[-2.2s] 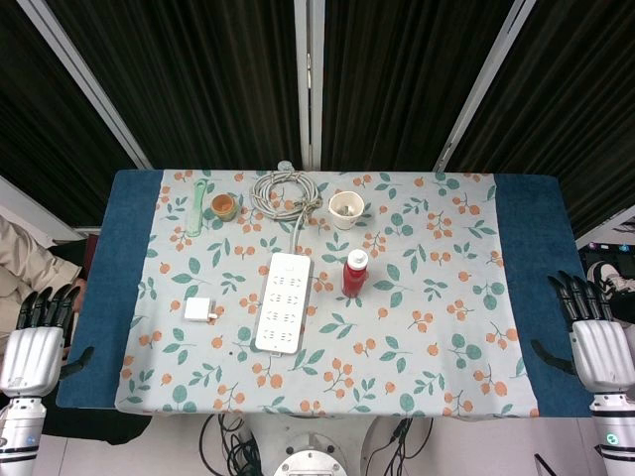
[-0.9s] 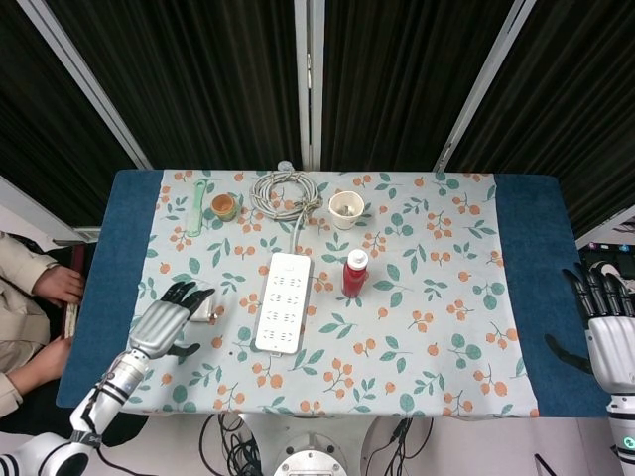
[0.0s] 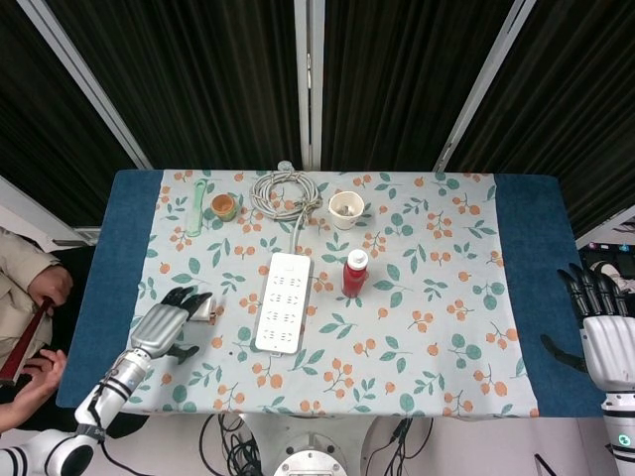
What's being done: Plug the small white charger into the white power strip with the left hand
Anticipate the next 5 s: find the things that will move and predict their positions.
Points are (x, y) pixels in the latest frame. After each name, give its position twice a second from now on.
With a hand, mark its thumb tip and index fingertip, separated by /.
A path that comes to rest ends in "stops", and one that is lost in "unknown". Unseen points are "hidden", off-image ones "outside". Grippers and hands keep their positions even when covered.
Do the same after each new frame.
small white charger: (198, 309) (195, 303) (194, 302) (193, 302) (193, 301) (194, 296) (205, 303) (213, 303) stops
dark red folding fan: (26, 341) (22, 349) (24, 353) (45, 355) (55, 352) (55, 352) (56, 351) (59, 352) (61, 351) (63, 348) (57, 355)
left robot hand: (197, 348)/(211, 295) (197, 336)/(208, 283) (198, 318)/(203, 283) (196, 315)/(194, 291) (192, 311)/(189, 292) (190, 306)/(189, 287) (198, 311)/(208, 292) (203, 313)/(214, 290) (201, 314)/(214, 283) (203, 310)/(209, 284) (209, 313)/(216, 290)
right robot hand: (543, 336)/(560, 271) (546, 338)/(565, 273) (547, 338)/(566, 273) (546, 339)/(566, 274) (546, 340)/(566, 275) (546, 340)/(566, 275) (548, 342)/(569, 277) (549, 341)/(570, 275) (550, 339)/(570, 274) stops
human hand on the left: (42, 351)/(61, 352) (70, 330)/(74, 335) (71, 326)/(76, 332) (66, 330)/(75, 328) (59, 336)/(71, 329) (57, 340)/(70, 331) (56, 343)/(66, 345) (56, 342)/(67, 345) (58, 342)/(68, 344) (63, 334)/(72, 334) (55, 337)/(68, 339)
human hand on the right: (44, 307)/(54, 311) (41, 311)/(56, 311) (42, 313)/(58, 312) (47, 314)/(62, 311) (47, 318)/(63, 313) (50, 312)/(68, 316) (54, 313)/(70, 319) (56, 312)/(72, 319) (57, 310)/(73, 316) (57, 308)/(73, 312) (50, 311)/(68, 313)

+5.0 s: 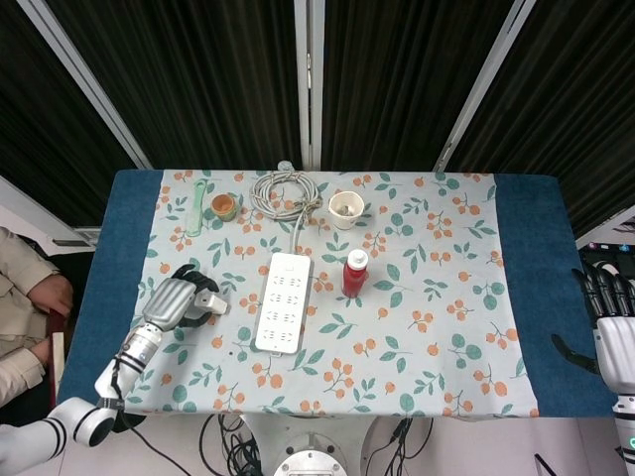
small white charger: (212, 302) (217, 303) (246, 306) (266, 307) (266, 308) (263, 308) (262, 307) (264, 308) stops
dark red folding fan: (57, 355) (62, 349) (62, 350) (54, 353) (53, 353) (63, 349) (51, 355) (54, 355) (63, 352) (52, 352) (38, 351)
left robot hand: (209, 313)/(216, 291) (215, 312)/(218, 294) (244, 315)/(249, 296) (264, 317)/(273, 297) (265, 318)/(274, 299) (264, 318)/(272, 299) (262, 317)/(270, 298) (263, 317)/(273, 298) (265, 317)/(278, 297) stops
human hand on the left: (55, 337)/(67, 339) (61, 336)/(70, 338) (60, 337)/(70, 339) (58, 338)/(70, 336) (58, 342)/(70, 340) (62, 335)/(72, 335) (59, 337)/(72, 329) (60, 338)/(71, 333) (62, 337)/(71, 337) (62, 332)/(72, 330) (62, 331)/(72, 324)
human hand on the right: (50, 311)/(67, 313) (54, 314)/(72, 317) (55, 314)/(72, 317) (52, 314)/(69, 318) (50, 316)/(68, 320) (56, 320)/(70, 320) (50, 321)/(62, 325) (51, 323)/(63, 325) (56, 324)/(68, 324) (49, 322)/(63, 321) (41, 319)/(56, 318)

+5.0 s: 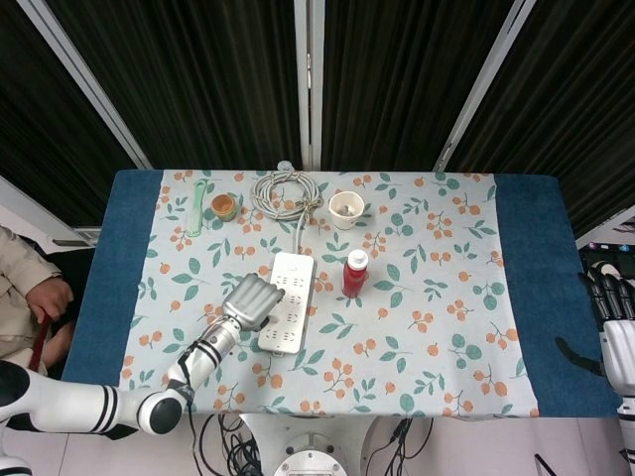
dark red folding fan: (38, 351) (57, 353) (59, 350) (63, 347) hidden (41, 361) (51, 358) (55, 360) (44, 362) (49, 363) (58, 365)
left robot hand: (267, 319)/(280, 298) (270, 320)/(284, 299) (271, 324)/(289, 295) (275, 324)/(294, 288) (284, 315)/(295, 291) (289, 314)/(300, 302) (295, 319)/(306, 307) (295, 322)/(306, 310) (296, 323)/(306, 312) (259, 299)/(269, 286) (170, 292)/(173, 254)
human hand on the left: (62, 331)/(72, 324) (57, 340)/(68, 341) (59, 341)/(69, 343) (65, 333)/(73, 336) (66, 326)/(76, 325) (62, 328)/(74, 322) (62, 329)/(73, 326) (61, 330)/(73, 325) (61, 330)/(74, 322) (60, 333)/(73, 326) outside
human hand on the right: (41, 319)/(56, 318) (49, 324)/(66, 317) (50, 322)/(70, 317) (58, 317)/(76, 319) (59, 316)/(72, 319) (48, 319)/(62, 318) stops

